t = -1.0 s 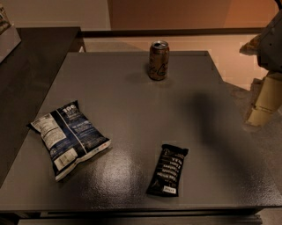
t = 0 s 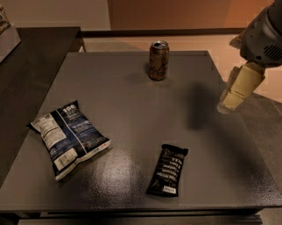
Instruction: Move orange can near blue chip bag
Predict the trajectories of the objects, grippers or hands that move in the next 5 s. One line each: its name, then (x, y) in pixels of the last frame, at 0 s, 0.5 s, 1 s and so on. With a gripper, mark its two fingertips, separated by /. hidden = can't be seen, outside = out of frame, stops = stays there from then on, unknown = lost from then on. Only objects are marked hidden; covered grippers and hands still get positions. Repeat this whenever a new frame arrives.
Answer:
robot gripper: (223, 110)/(230, 44) (203, 97)/(221, 41) (187, 84)/(212, 43) (176, 78)/(201, 43) (165, 72)/(190, 43) (157, 68)/(179, 43) (150, 66)/(170, 44) (151, 64)/(163, 47) (151, 62)/(157, 51) (151, 60)/(156, 50) (149, 62)/(153, 51)

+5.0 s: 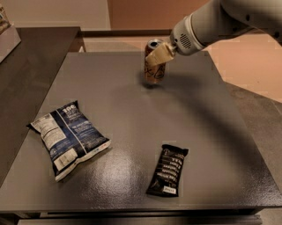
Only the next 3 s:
orange soda can: (155, 62) (142, 74) (126, 88) (113, 97) (106, 105) (104, 108) (104, 109)
robot gripper: (149, 62)/(153, 51) (136, 76)/(141, 62) (121, 91)/(127, 76) (109, 101)/(115, 84) (102, 108)/(108, 91) (99, 112)/(106, 93) (99, 113)/(106, 93)

